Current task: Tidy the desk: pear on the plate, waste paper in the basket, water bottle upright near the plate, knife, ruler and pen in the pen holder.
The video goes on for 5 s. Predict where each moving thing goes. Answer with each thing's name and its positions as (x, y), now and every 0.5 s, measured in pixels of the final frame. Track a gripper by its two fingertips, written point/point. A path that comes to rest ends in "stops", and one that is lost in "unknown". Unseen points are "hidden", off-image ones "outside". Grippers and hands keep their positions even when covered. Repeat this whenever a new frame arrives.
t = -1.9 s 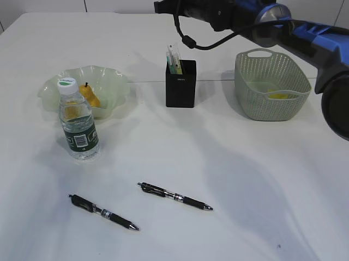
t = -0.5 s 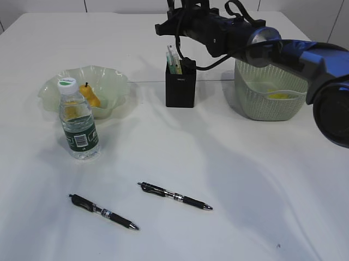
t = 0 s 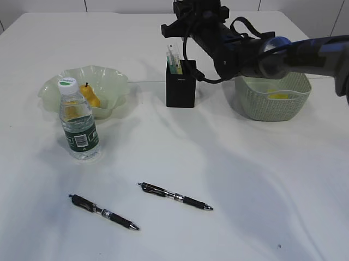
black gel pen: (180, 24) (181, 34) (180, 41) (180, 46) (179, 50) (179, 54) (179, 55) (179, 56) (177, 79) stops
robot's right gripper: (178, 7)/(181, 6) (179, 29)/(182, 28) (179, 38)/(182, 37) (179, 43)/(181, 42) (179, 45)/(181, 44) (178, 50)/(181, 49) (178, 54)/(181, 53) (178, 53)/(181, 52) (176, 54)/(183, 51) (177, 41)/(184, 39) (180, 38)/(187, 35)

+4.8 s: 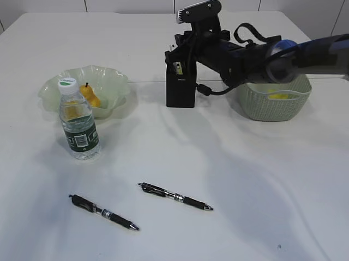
robot's right gripper: (178, 39)/(185, 36) (185, 21)/(193, 19) (194, 15)/(202, 12) (200, 5)/(209, 3) (214, 35)/(223, 31) (216, 88)/(224, 82) (204, 108)/(211, 101) (203, 126)/(209, 118) (194, 134)/(199, 126) (185, 152)/(190, 143) (171, 168)/(174, 159)

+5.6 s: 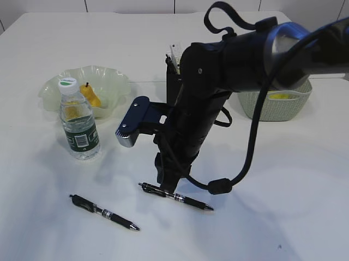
robot's right gripper: (163, 182)/(166, 173) (159, 184)/(162, 175) (160, 195)/(162, 185) (154, 197)/(157, 186) (159, 202)/(162, 191) (162, 202)/(164, 193) (165, 201)/(166, 197) (167, 202)/(168, 199) (165, 196)/(166, 193) (164, 195)/(165, 192) (164, 193)/(164, 190)

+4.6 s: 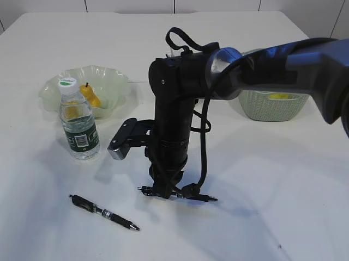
black gel pen: (177, 194) (176, 193) (171, 187) (173, 186) (174, 183) (170, 162) (170, 140) (170, 120) (171, 101) (171, 90) (172, 86)
robot's right gripper: (164, 194)/(165, 192) (163, 192)/(164, 189) (159, 185)/(160, 182) (157, 179)/(159, 177) (162, 181)/(163, 178) (158, 159)/(159, 157) (158, 135)/(160, 133) (156, 108)/(158, 105) (163, 96)/(166, 94) (167, 79)/(169, 77) (165, 74)/(168, 73)

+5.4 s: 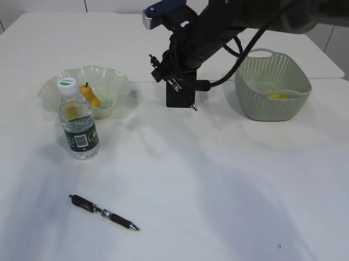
black gel pen: (173, 83) (177, 84) (181, 86) (182, 79) (187, 63) (190, 50) (186, 40) (182, 37) (179, 38) (185, 33) (182, 46)
robot's right gripper: (165, 75)/(167, 74) (168, 87)/(171, 86) (172, 92)/(175, 90) (176, 75)/(179, 73) (183, 56)/(186, 54) (188, 32)/(191, 31) (184, 25)/(187, 24) (182, 22)/(185, 21) (178, 28)/(181, 27) (185, 24)/(188, 24) (180, 34)/(183, 33)

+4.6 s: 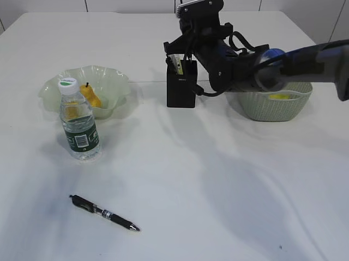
black gel pen: (186, 33) (182, 48) (181, 57) (180, 58) (180, 62) (179, 77) stops
robot's right gripper: (184, 25)/(187, 24) (180, 37)/(182, 36) (179, 46)/(181, 46) (179, 47)/(181, 45) (176, 49)/(182, 47) (175, 47)/(183, 44) (173, 28)/(181, 25) (170, 30)/(178, 27) (177, 55)/(185, 52) (172, 80)/(178, 74) (200, 110)/(208, 106)

